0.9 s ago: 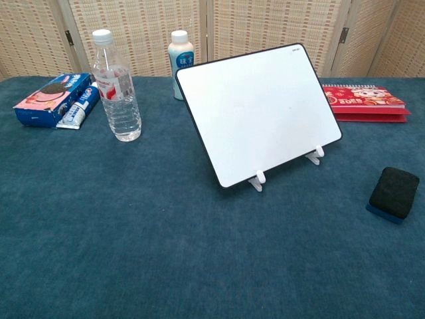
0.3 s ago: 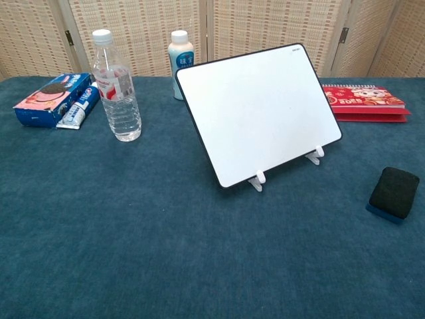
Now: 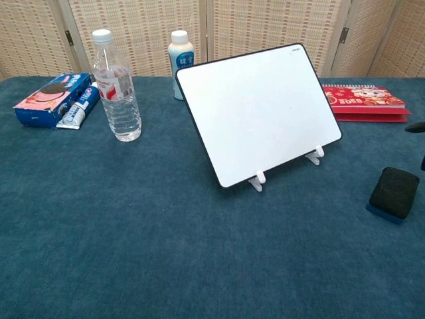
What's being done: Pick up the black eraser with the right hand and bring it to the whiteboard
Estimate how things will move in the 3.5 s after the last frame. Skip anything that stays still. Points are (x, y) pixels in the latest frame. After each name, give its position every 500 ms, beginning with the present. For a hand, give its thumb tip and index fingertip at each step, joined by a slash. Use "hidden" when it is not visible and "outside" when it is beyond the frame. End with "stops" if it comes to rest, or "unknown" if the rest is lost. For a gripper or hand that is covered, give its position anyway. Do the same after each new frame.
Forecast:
black eraser with blue base: (393, 195) (393, 195) (393, 195) (394, 195) (397, 151) (327, 111) (287, 103) (283, 107)
right robot hand: (424, 206)/(422, 168) (424, 212)/(371, 170) (412, 213)/(364, 177) (407, 209)/(375, 185) (408, 168)/(379, 139) (332, 130)/(316, 98) (289, 121)/(275, 88) (299, 121)/(276, 56)

